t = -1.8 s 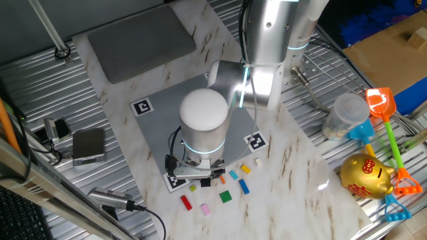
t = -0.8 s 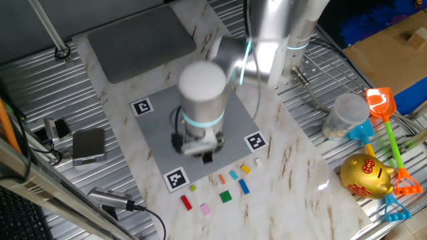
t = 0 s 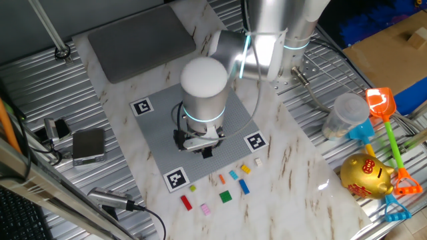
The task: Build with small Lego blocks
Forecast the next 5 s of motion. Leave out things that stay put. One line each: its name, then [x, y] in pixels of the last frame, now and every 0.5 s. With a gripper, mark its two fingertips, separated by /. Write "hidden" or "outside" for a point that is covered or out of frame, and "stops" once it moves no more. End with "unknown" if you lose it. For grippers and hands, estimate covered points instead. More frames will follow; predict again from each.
black Lego brick: [206, 150] [206, 149] [200, 142] [195, 135] [192, 135] [191, 135] [191, 135] [190, 131] stops
gripper: [210, 148]/[202, 151] [210, 148]/[202, 150] [208, 143]/[200, 146] [198, 133]/[191, 137] [195, 133]/[188, 137] [195, 134]/[188, 137] [195, 133]/[187, 135] [193, 129]/[186, 132] stops

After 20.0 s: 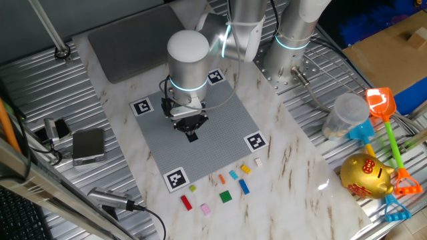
gripper: [190, 133]/[190, 133] [192, 130]/[192, 130] [199, 138]/[193, 139] [201, 139]/[195, 141] stops

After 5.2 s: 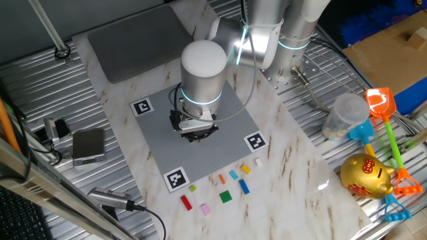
gripper: [198, 140]/[198, 140] [198, 140]/[198, 140] [198, 141]/[198, 141] [201, 151]/[201, 151] [207, 166]/[207, 166] [212, 172]/[212, 172] stops

